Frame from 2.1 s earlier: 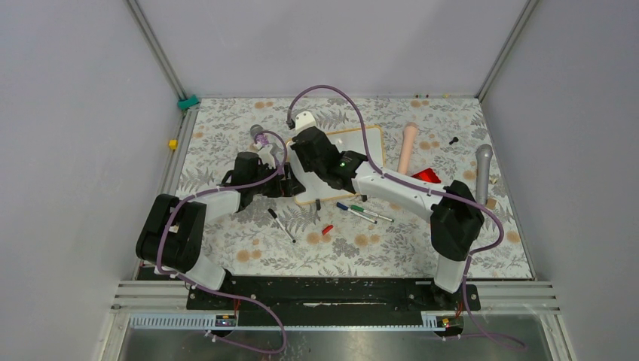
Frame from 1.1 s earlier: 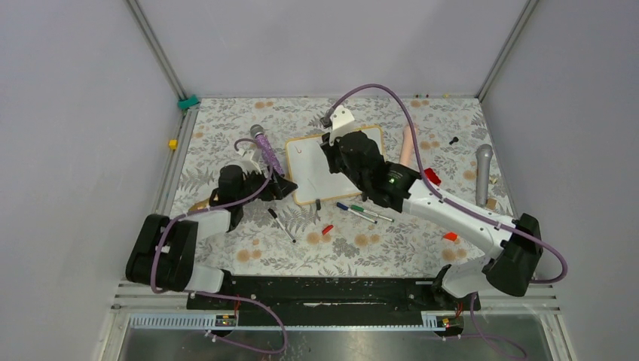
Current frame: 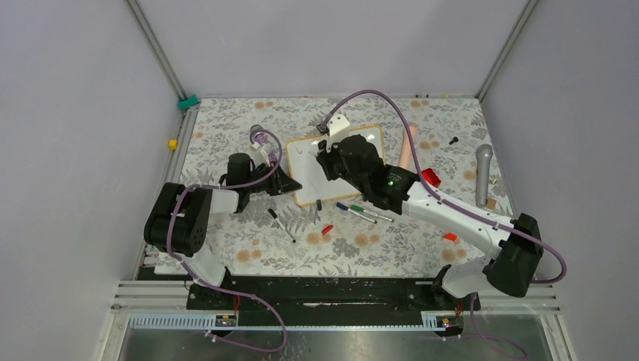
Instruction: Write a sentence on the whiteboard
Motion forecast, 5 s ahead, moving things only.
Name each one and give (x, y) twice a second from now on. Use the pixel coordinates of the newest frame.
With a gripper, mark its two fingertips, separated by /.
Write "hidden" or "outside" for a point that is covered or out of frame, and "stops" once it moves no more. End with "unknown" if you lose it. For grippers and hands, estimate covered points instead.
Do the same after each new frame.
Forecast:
robot's right gripper: (318, 157)/(320, 156) (311, 159)/(313, 158) (310, 158)/(312, 157) (310, 158)/(312, 157) (306, 154)/(308, 152) (306, 155)/(308, 154) (306, 157)/(308, 155) (305, 154)/(307, 153) (305, 149)/(307, 148) (305, 146)/(307, 145) (308, 151)/(310, 150)

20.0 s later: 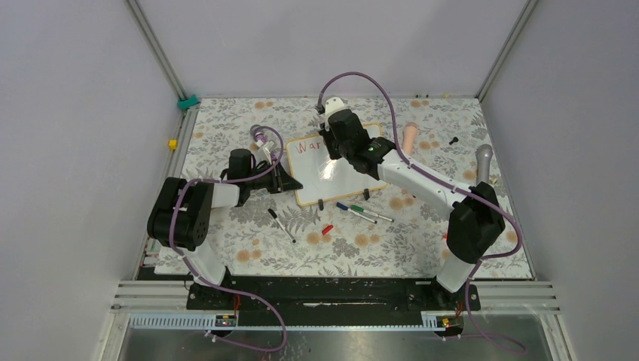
robot's right gripper: (330, 143)/(332, 142) (331, 143)/(333, 142) (331, 143)/(333, 142) (333, 146)/(335, 145) (333, 146)/(335, 145) (332, 144)/(334, 143) (331, 143)/(333, 142) (333, 141)/(335, 140) (335, 143)/(337, 142) (338, 145)/(340, 144) (356, 149)/(358, 148)

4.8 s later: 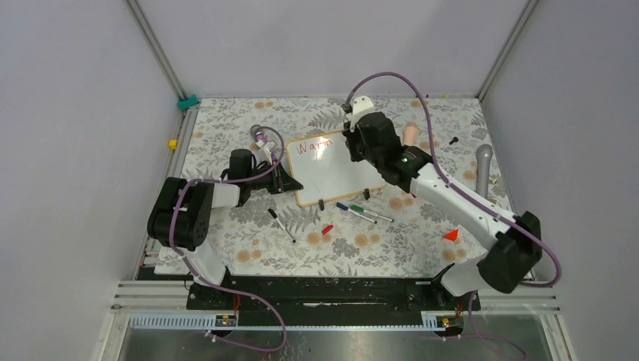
red marker: hidden (364, 170) (362, 170) (360, 170) (358, 171) (352, 166) (347, 161) (340, 161) (336, 168) (330, 162) (330, 159)
robot's right gripper: (348, 142)/(350, 141) (364, 168)/(366, 168) (360, 178)/(362, 177) (356, 172)/(358, 172) (358, 171)/(360, 170) (351, 150)/(353, 149) (347, 159)/(349, 158) (339, 159)/(341, 159) (335, 167)/(336, 166) (328, 161)/(330, 160) (329, 158)/(331, 157)

